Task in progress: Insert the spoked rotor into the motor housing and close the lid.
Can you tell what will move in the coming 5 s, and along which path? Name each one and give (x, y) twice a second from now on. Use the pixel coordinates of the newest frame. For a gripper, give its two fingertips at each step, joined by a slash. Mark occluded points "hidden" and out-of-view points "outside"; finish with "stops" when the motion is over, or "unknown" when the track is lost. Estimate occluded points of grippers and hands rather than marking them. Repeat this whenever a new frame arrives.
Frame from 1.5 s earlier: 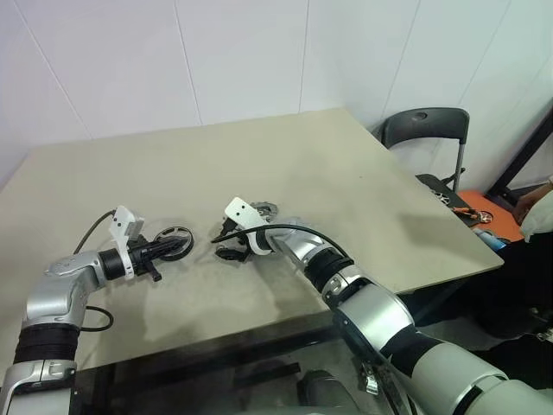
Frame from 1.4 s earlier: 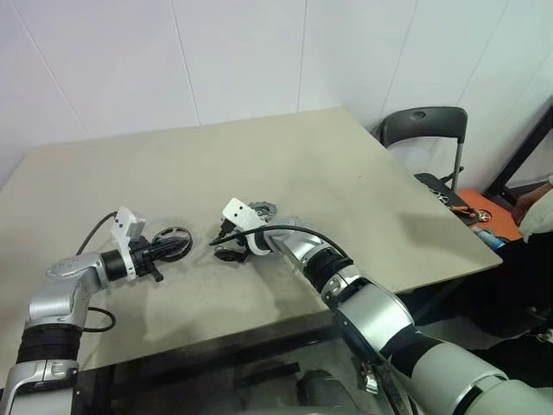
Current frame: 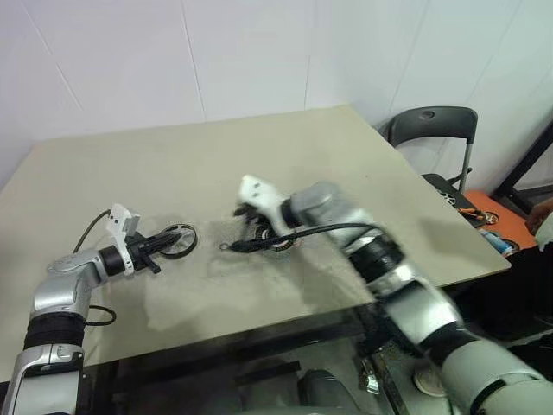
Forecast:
round motor housing with copper coils: (271, 239) (271, 239) (271, 239) (271, 239) (271, 239) (271, 239) (272, 238) (282, 237) (294, 236) (287, 233) (260, 217)
grey motor lid: (261, 211) (261, 211) (261, 211) (261, 211) (261, 211) (261, 211) (260, 212) (269, 212) (281, 210) (275, 207) (245, 185)
left gripper: (178, 233)/(182, 236) (183, 235)/(187, 238) (184, 239)/(188, 243) (182, 242)/(185, 246) (181, 242)/(185, 245) (181, 245)/(185, 247) (181, 245)/(186, 248) (183, 245)/(187, 248) (185, 245)/(188, 249) stops
right gripper: (228, 248)/(233, 214) (305, 257)/(298, 222) (296, 260)/(292, 235) (294, 254)/(288, 231) (287, 255)/(281, 228) (284, 253)/(279, 232) (284, 248)/(280, 236) (293, 246)/(290, 237) (305, 246)/(301, 237) (301, 248)/(296, 231) (276, 241)/(272, 216)

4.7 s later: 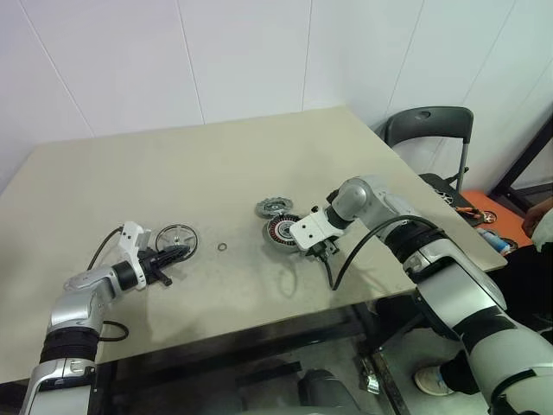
round motor housing with copper coils: (286, 233) (242, 207) (276, 225) (300, 235) (304, 233) (299, 235) (296, 241) (296, 241) hidden hidden hidden
grey motor lid: (274, 207) (226, 170) (260, 197) (282, 211) (289, 209) (284, 210) (278, 214) hidden (278, 214) stops
left gripper: (186, 246)/(190, 249) (188, 246)/(192, 250) (183, 246)/(187, 250) (185, 246)/(189, 249) (188, 246)/(193, 249) (189, 247)/(194, 250) (188, 247)/(193, 251) (188, 248)/(192, 251) (186, 249)/(190, 253) (188, 250)/(192, 253) (197, 249)/(202, 252)
right gripper: (302, 251)/(295, 230) (259, 235)/(257, 207) (293, 241)/(290, 226) (313, 246)/(309, 236) (315, 243)/(312, 233) (310, 243)/(307, 229) (298, 247)/(291, 221) (222, 240)/(219, 219) (216, 245)/(214, 230) (224, 250)/(225, 232) (225, 251)/(227, 230)

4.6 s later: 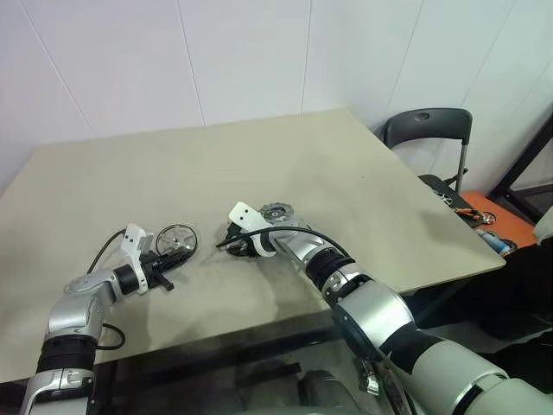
small metal washer: (221, 247) (221, 247) hidden (221, 247) (221, 247) (221, 247) (221, 247) (221, 247) (221, 247) (221, 247) (241, 248)
left gripper: (188, 250)/(193, 253) (200, 249)/(205, 252) (212, 242)/(223, 250) (213, 234)/(232, 249) (213, 226)/(235, 241) (216, 235)/(232, 254) (218, 235)/(234, 254) (223, 238)/(233, 252) (226, 241)/(231, 246) (225, 240)/(230, 246) (244, 243)/(248, 250)
right gripper: (226, 251)/(228, 232) (225, 252)/(227, 229) (222, 243)/(229, 222) (233, 237)/(239, 228) (238, 234)/(241, 227) (239, 236)/(243, 228) (241, 237)/(245, 229) (242, 236)/(245, 229) (242, 235)/(245, 228) (241, 235)/(245, 228) (276, 206)/(280, 201)

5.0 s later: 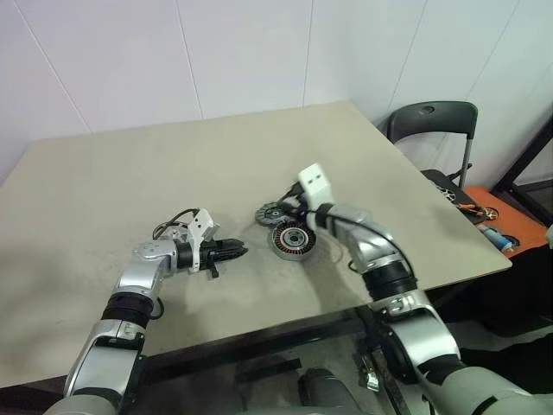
small metal washer: (241, 248) (268, 232) (286, 230) (299, 238) stops
left gripper: (244, 243)/(248, 250) (270, 227)/(273, 234) (289, 224)/(291, 231) (302, 233)/(305, 239) (299, 232)/(303, 239) (290, 224)/(305, 248) (267, 193)/(283, 209) (237, 189)/(252, 203) (236, 194)/(251, 207) (237, 195)/(252, 208) (239, 197)/(254, 211)
right gripper: (276, 206)/(280, 201) (317, 176)/(321, 173) (318, 190)/(322, 187) (318, 193)/(322, 189) (320, 197)/(324, 194) (320, 197)/(324, 194) (302, 199)/(307, 195) (294, 239)/(297, 234) (289, 241)/(292, 237) stops

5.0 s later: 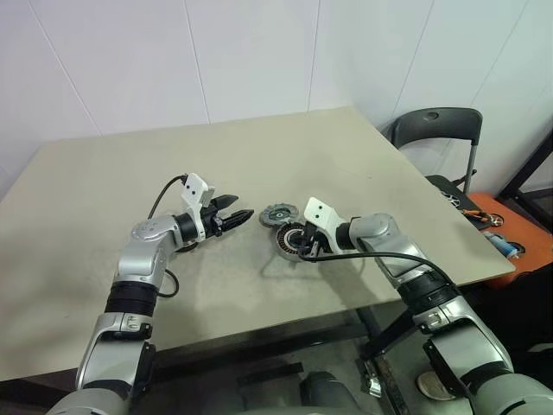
left gripper: (239, 197)/(254, 211) (239, 199)/(254, 213) (239, 200)/(255, 214) (239, 201)/(256, 214) (240, 203)/(256, 216) (240, 204)/(256, 218) (225, 206)/(242, 219) (156, 218)/(177, 230) (142, 250)/(164, 250) (181, 235)/(192, 233) (189, 232)/(195, 233)
right gripper: (290, 241)/(293, 237) (296, 239)/(299, 234) (295, 238)/(297, 234) (296, 238)/(298, 233) (294, 238)/(296, 234) (295, 239)/(297, 235) (287, 212)/(291, 208) (278, 210)/(282, 207) (288, 207)/(292, 204) (338, 216)/(341, 213) (338, 211)/(341, 207)

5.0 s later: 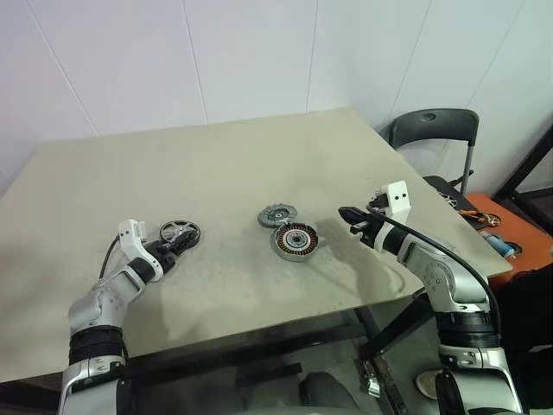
spoked rotor: (180, 234) (173, 233) (197, 222) (260, 214) (291, 222) (298, 233) (299, 234) stops
left gripper: (189, 232)/(195, 233) (170, 240)/(175, 239) (194, 228)/(199, 228) (254, 218)/(259, 220) (284, 224)/(289, 227) (289, 234)/(295, 237) (291, 236)/(297, 238) (282, 224)/(289, 228) (229, 195)/(237, 197) (199, 192)/(212, 196) (203, 197)/(216, 201)
right gripper: (338, 211)/(341, 207) (328, 214)/(332, 211) (333, 211)/(336, 208) (347, 204)/(351, 201) (351, 211)/(354, 207) (353, 214)/(356, 211) (352, 216)/(356, 214) (349, 217)/(353, 213) (335, 215)/(338, 211) (287, 211)/(291, 206) (287, 209)/(291, 204)

